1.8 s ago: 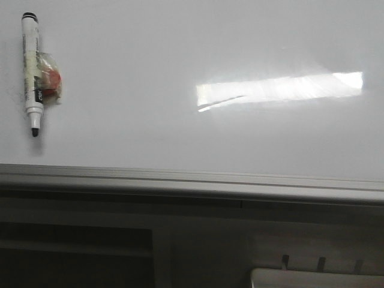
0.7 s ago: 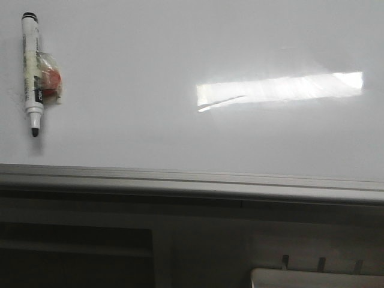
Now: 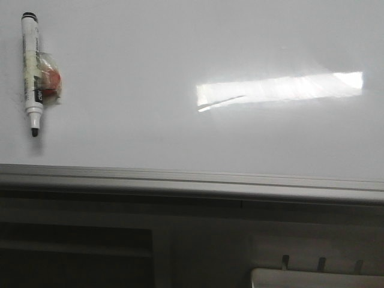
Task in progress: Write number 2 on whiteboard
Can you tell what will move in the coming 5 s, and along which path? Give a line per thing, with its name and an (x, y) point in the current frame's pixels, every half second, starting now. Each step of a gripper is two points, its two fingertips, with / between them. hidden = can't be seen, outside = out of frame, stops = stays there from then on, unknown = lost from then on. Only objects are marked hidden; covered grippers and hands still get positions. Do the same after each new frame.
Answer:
white marker with taped red magnet: (36, 74) (36, 74) (36, 74) (36, 74) (45, 73) (54, 71) (64, 70) (77, 70) (91, 69) (94, 78) (102, 82)
left gripper: outside outside outside outside outside outside (57, 72)/(69, 114) (58, 79)/(72, 122) (59, 85)/(75, 131) (57, 96)/(73, 142) (63, 90)/(69, 158)
right gripper: outside outside outside outside outside outside outside outside (109, 25)/(131, 31) (115, 36)/(135, 43) (121, 50)/(139, 57)

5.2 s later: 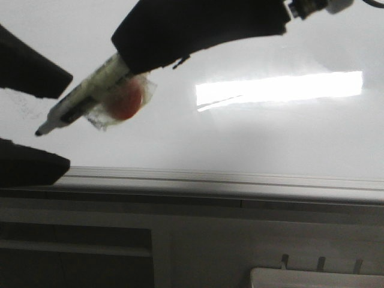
white marker with taped red magnet: (109, 81) (131, 53) (153, 26) (172, 31) (188, 58) (176, 78) (247, 80) (174, 40) (104, 25) (80, 23) (80, 20)
left gripper: (68, 82)/(67, 166) outside outside outside outside outside outside (24, 0)/(41, 6) (47, 7)/(64, 46) (59, 22)/(73, 65) (57, 28)/(69, 59)
right gripper: (123, 55)/(139, 60) (142, 32)/(156, 36) (162, 9)/(173, 12) (183, 17)/(194, 19) (206, 46)/(216, 48) (191, 67)/(201, 68) (272, 66)/(282, 67) (209, 21)/(224, 22) (136, 7)/(155, 7) (108, 8)/(129, 9) outside

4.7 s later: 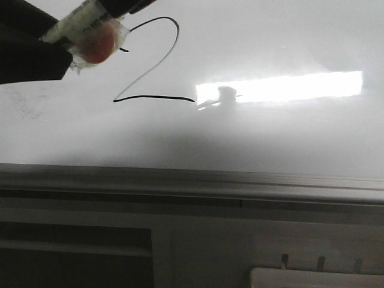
white marker with taped red magnet: (83, 23) (79, 18) (60, 28) (37, 47) (48, 60) (58, 67) stops
left gripper: (59, 29)/(70, 62) (55, 27)/(69, 56) (41, 46)/(56, 64) (26, 44)/(44, 79) (38, 37)/(59, 89) (41, 56)/(67, 85) (30, 78)/(66, 69) outside outside outside outside

